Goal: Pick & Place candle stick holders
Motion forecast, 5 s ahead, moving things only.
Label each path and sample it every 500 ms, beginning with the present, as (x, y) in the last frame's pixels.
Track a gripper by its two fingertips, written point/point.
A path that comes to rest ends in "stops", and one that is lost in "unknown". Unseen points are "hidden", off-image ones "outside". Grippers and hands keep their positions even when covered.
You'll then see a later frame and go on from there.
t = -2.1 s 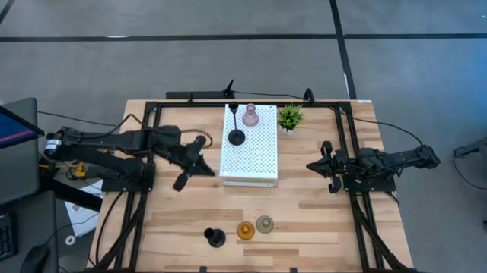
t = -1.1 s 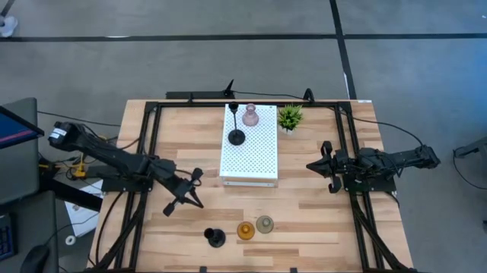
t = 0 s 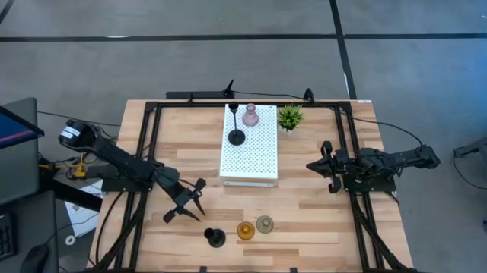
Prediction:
black metal candlestick holder: (215, 237) (215, 237) (215, 237) (215, 237) (215, 236) (216, 225) (223, 198) (236, 185) (236, 190) (237, 195) (236, 196)
robot's left gripper: (205, 216)/(200, 221) (212, 221)/(203, 230) (222, 231)/(213, 240) (220, 236)/(213, 242) (219, 236)/(215, 240) (221, 229)/(220, 230) (223, 194)/(223, 195) (239, 184)/(239, 185) (241, 190)/(241, 191) (240, 196)/(239, 197) (239, 196)/(239, 197)
robot's right gripper: (307, 165)/(307, 165) (307, 165)/(307, 165) (307, 165)/(307, 165) (307, 166)/(307, 166) (307, 166)/(307, 166) (307, 166)/(307, 166) (311, 162)/(311, 162) (306, 162)/(306, 162) (281, 171)/(281, 171) (257, 181)/(257, 181) (244, 188)/(243, 185)

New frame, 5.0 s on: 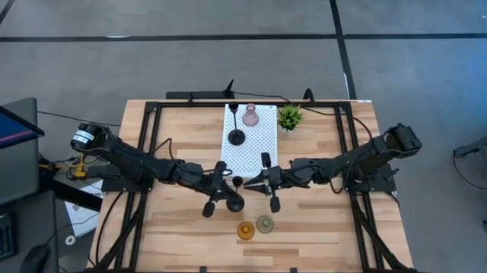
black metal candlestick holder: (236, 196) (237, 193) (240, 191) (247, 191) (248, 190) (248, 190) (250, 192) (251, 193) (261, 175) (264, 151) (266, 135)
robot's left gripper: (239, 196)/(239, 197) (240, 193)/(240, 194) (242, 190)/(242, 191) (250, 191)/(250, 192) (251, 188)/(251, 189) (251, 188)/(251, 189) (251, 187)/(250, 190) (247, 183)/(245, 191) (231, 196)/(230, 200) (223, 212)/(223, 212) (222, 210)/(222, 210)
robot's right gripper: (244, 187)/(243, 185) (244, 189)/(242, 176) (243, 186)/(242, 175) (244, 189)/(242, 180) (244, 188)/(243, 183) (243, 185)/(243, 185) (243, 186)/(243, 186) (246, 190)/(246, 190) (257, 170)/(257, 170) (258, 143)/(258, 143) (268, 126)/(268, 126)

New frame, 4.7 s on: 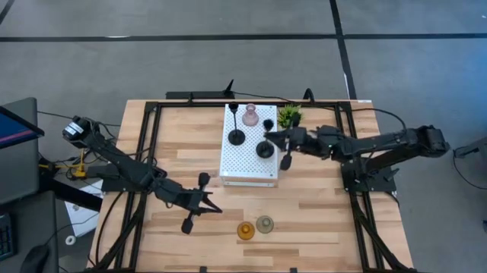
black metal candlestick holder: (266, 141) (266, 130) stops
robot's left gripper: (222, 211)/(222, 211) (222, 210)/(222, 210) (222, 210)/(222, 210) (222, 210)/(222, 210) (222, 210)/(222, 210) (222, 210)/(222, 210) (217, 213)/(217, 213) (216, 227)/(216, 227) (227, 220)/(226, 222) (239, 223)/(235, 231) (245, 215)/(239, 229)
robot's right gripper: (264, 134)/(264, 134) (267, 121)/(267, 121) (264, 119)/(264, 119) (264, 119)/(264, 119) (263, 124)/(265, 120) (276, 134)/(278, 126) (293, 178)/(292, 177) (296, 185)/(296, 185) (295, 189)/(295, 189) (295, 190)/(295, 190) (300, 199)/(300, 199)

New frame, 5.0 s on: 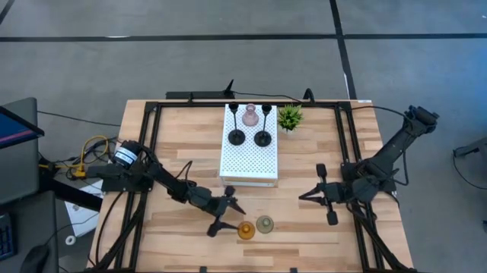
amber glass candle holder: (246, 231) (246, 231) (246, 231) (246, 231) (246, 231) (245, 231) (245, 231) (244, 230) (240, 204) (239, 186) (239, 172)
robot's left gripper: (245, 215)/(239, 229) (245, 217)/(238, 232) (250, 223)/(242, 237) (253, 226)/(246, 240) (253, 228)/(247, 238) (252, 229)/(248, 237) (252, 229)/(248, 237) (252, 228)/(248, 236) (247, 199)/(245, 208) (244, 161)/(245, 169) (241, 148)/(243, 156)

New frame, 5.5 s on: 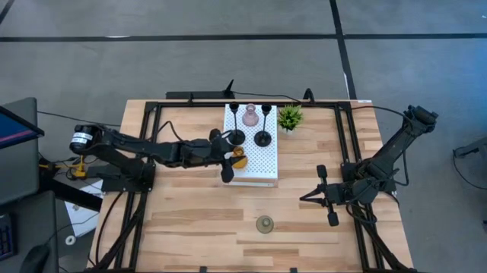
robot's left gripper: (242, 148)/(244, 156) (243, 148)/(245, 156) (243, 147)/(245, 155) (243, 147)/(245, 155) (243, 147)/(245, 155) (242, 144)/(246, 157) (242, 142)/(247, 159) (244, 137)/(250, 156) (236, 158)/(235, 173) (232, 185)/(232, 187) (233, 198)/(233, 198)

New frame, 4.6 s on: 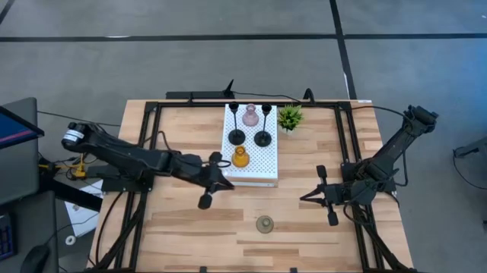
robot's left gripper: (234, 186)/(233, 188) (230, 206)/(230, 206) (214, 229)/(214, 229) (209, 225)/(209, 225) stops
robot's right gripper: (301, 200)/(301, 200) (307, 199)/(307, 199) (314, 203)/(314, 203) (302, 196)/(302, 196) (290, 202)/(290, 202) (277, 211)/(277, 211) (273, 210)/(273, 208) (277, 219)/(270, 204) (269, 224)/(263, 208) (264, 232)/(257, 217) (257, 240)/(249, 225)

